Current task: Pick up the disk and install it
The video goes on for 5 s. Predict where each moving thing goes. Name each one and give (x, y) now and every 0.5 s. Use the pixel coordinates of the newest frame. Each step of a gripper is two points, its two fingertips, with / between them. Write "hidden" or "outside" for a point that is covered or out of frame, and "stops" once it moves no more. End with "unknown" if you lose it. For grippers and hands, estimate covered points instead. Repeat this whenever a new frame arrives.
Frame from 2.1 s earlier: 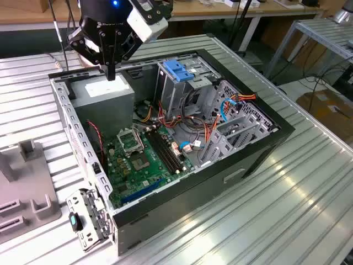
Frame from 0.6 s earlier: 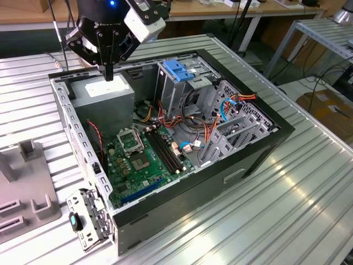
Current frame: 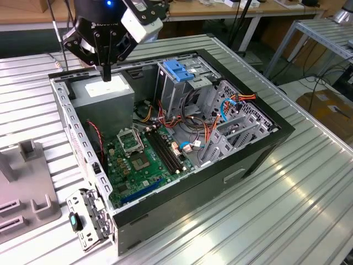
gripper: (109, 80)/(109, 80) (107, 81)/(106, 81) (104, 81)/(104, 81) (102, 82)/(101, 82) (101, 82)/(100, 82) (100, 82)/(99, 82) (99, 82)/(99, 83) (98, 83)/(98, 83) stops

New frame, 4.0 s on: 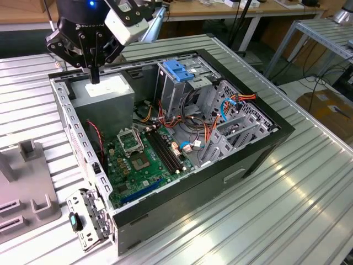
gripper: (98, 83)/(97, 83) (97, 83)/(96, 83) (96, 83)/(95, 83) (94, 84)/(93, 84) (92, 84)/(92, 84) (89, 85)/(88, 85) (84, 86)/(84, 86) (83, 86)/(83, 86) (83, 86)/(83, 86) (82, 86)/(82, 86) (80, 87)/(80, 87)

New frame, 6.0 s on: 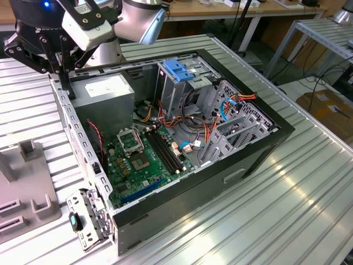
gripper: (70, 89)/(70, 89) (66, 90)/(65, 90) (60, 91)/(60, 91) (55, 92)/(55, 92) (52, 93)/(51, 93) (48, 94)/(48, 94) (45, 94)/(45, 95) (42, 95)/(42, 95) (41, 96)/(40, 96) (37, 96)/(37, 96) (34, 97)/(34, 97)

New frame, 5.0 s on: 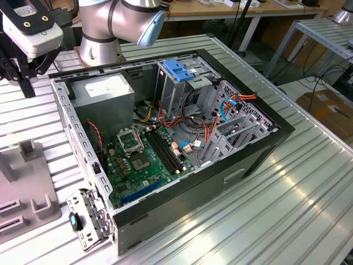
gripper: (34, 97)/(34, 97) (31, 98)/(31, 98) (31, 98)/(31, 98) (31, 98)/(31, 98) (30, 98)/(30, 98) (27, 99)/(27, 99) (23, 99)/(23, 100) (17, 101)/(16, 101) (10, 102)/(10, 102) (7, 103)/(6, 103) (7, 103)/(6, 103)

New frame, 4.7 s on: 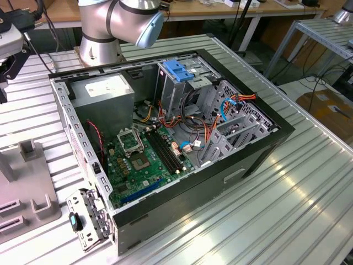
gripper: (7, 103)/(6, 103) (7, 103)/(6, 103) (6, 102)/(6, 103) (6, 101)/(5, 101) (5, 99)/(4, 99) (3, 95)/(3, 95) (1, 91)/(1, 91) outside outside outside outside

